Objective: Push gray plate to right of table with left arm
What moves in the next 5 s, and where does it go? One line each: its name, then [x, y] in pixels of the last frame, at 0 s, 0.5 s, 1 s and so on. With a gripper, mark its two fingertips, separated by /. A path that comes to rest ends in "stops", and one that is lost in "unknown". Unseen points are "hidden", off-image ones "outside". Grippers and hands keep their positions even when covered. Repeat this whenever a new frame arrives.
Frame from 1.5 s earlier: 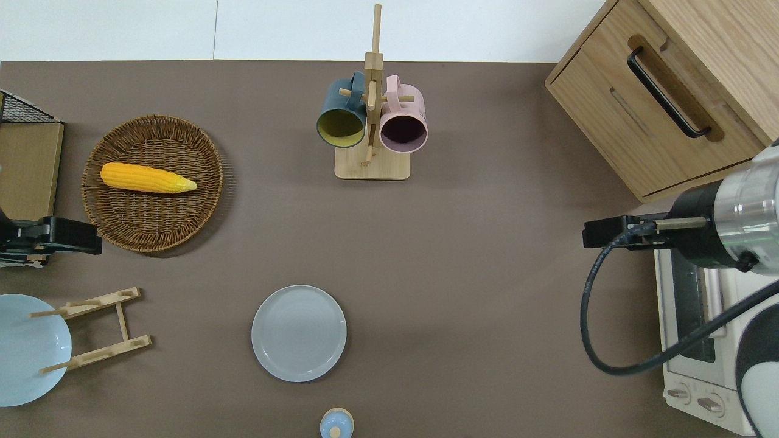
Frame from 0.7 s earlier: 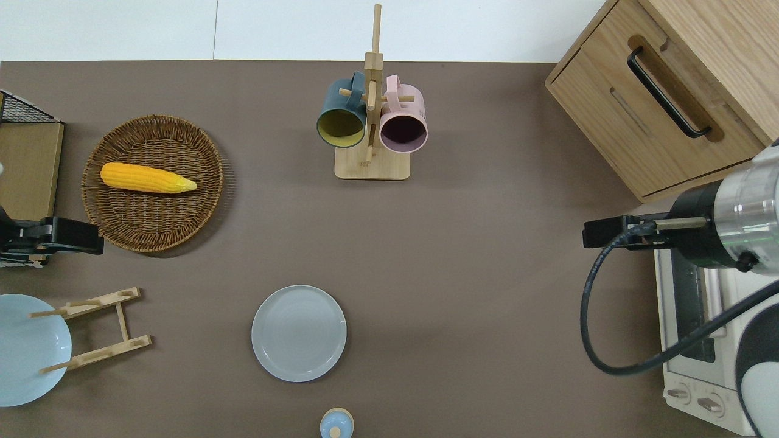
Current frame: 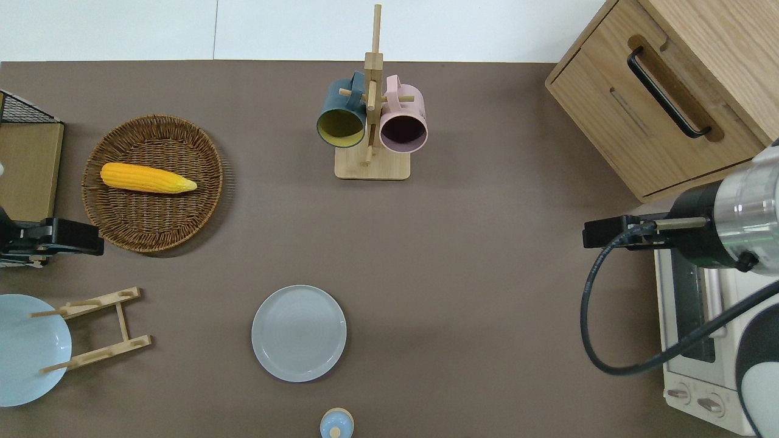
robot's left gripper: [101, 249]/[31, 256] [125, 274]/[62, 280] [172, 293]/[117, 297] [206, 312]/[157, 320] [250, 322]/[206, 332] [260, 330]/[220, 340] [263, 333]/[229, 341] [265, 336]/[241, 342] [265, 337]/[250, 341] [260, 337]/[258, 338] [261, 338]/[260, 338]

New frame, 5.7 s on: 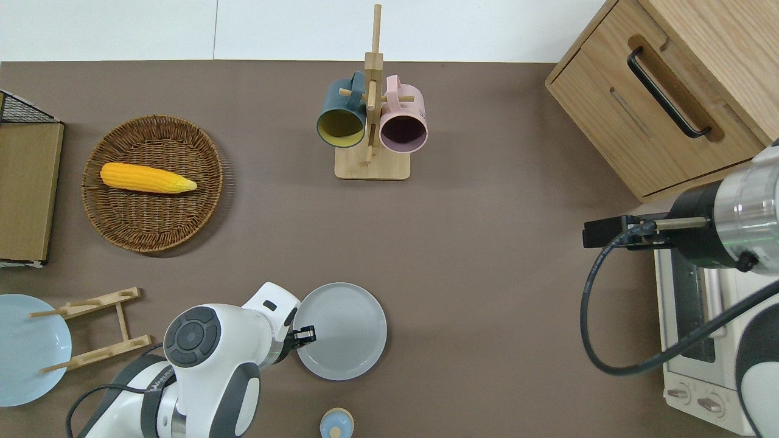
gray plate: [340, 331] [374, 327] [395, 327] [411, 328] [432, 330] [455, 333] [473, 333] [480, 330] stops
robot's left gripper: [299, 343]/[298, 343] [334, 340]/[333, 340] [355, 342]/[354, 343] [371, 344]/[370, 344] [396, 346]/[395, 346] [417, 349]/[416, 350] [433, 352]/[432, 352] [442, 347]/[441, 347] [453, 340]/[430, 350] [452, 322]/[410, 337] [379, 298]/[332, 310]

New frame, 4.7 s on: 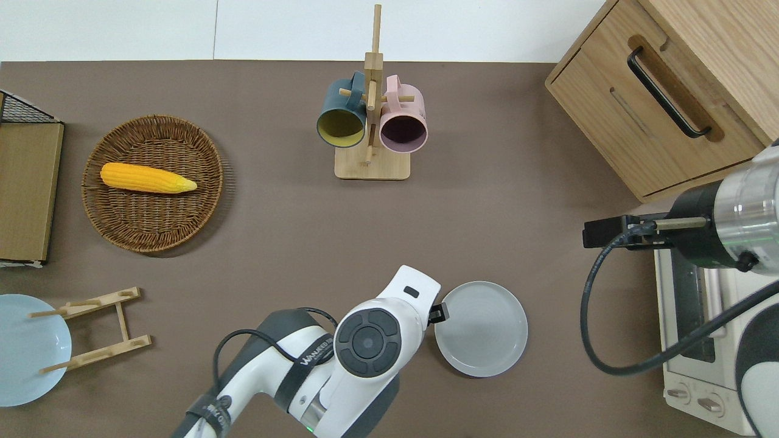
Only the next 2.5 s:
robot's left gripper: [430, 313]/[386, 326] [344, 292]/[296, 302] [231, 289]/[179, 298] [142, 306]/[86, 313] [100, 307]/[35, 314] [85, 288]/[17, 296]

